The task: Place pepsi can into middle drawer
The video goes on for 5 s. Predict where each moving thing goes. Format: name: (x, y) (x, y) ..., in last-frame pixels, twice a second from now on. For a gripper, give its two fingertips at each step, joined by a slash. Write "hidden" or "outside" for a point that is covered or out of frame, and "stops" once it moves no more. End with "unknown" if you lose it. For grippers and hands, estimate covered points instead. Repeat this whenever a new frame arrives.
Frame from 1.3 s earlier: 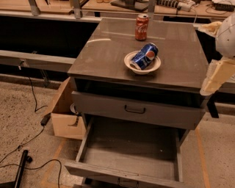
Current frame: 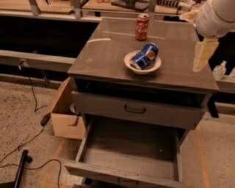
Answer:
blue Pepsi can: (144, 57) (144, 57) (144, 57) (144, 57) (144, 57) (144, 57) (143, 56) (143, 55) (144, 52) (159, 41) (170, 36)
robot gripper with yellow fingers: (180, 17)/(196, 70) (169, 17)/(190, 65) (159, 19)/(185, 61) (147, 21)/(176, 58) (142, 24)/(170, 59) (138, 29)/(165, 61) (138, 39)/(158, 62) (140, 46)/(153, 60) (143, 42)/(156, 56) (159, 31)/(173, 47) (171, 25)/(183, 44)

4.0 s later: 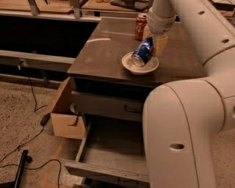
blue Pepsi can: (144, 52) (159, 41) (170, 36) (174, 41) (165, 62) (157, 83) (153, 96) (149, 110) (140, 129) (134, 139) (134, 143)
robot gripper with yellow fingers: (143, 42)/(156, 56) (159, 31)/(173, 47) (171, 25)/(183, 44) (175, 28)/(184, 52) (167, 48)/(175, 71) (158, 69)/(165, 91) (155, 81)/(161, 104) (151, 95)/(157, 120) (144, 115)/(147, 139) (141, 129)/(140, 151) (141, 134)/(139, 154)

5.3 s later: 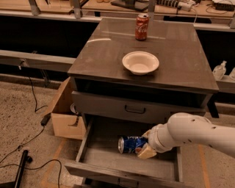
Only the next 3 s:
blue Pepsi can: (134, 145) (135, 140) (138, 141) (140, 145) (139, 149) (138, 150) (138, 153)
robot gripper with yellow fingers: (142, 137)/(138, 156) (143, 133)/(139, 151) (147, 136)/(141, 152) (148, 141)/(142, 156) (147, 144)/(142, 159) (147, 143)/(141, 160) (153, 141)/(144, 167)

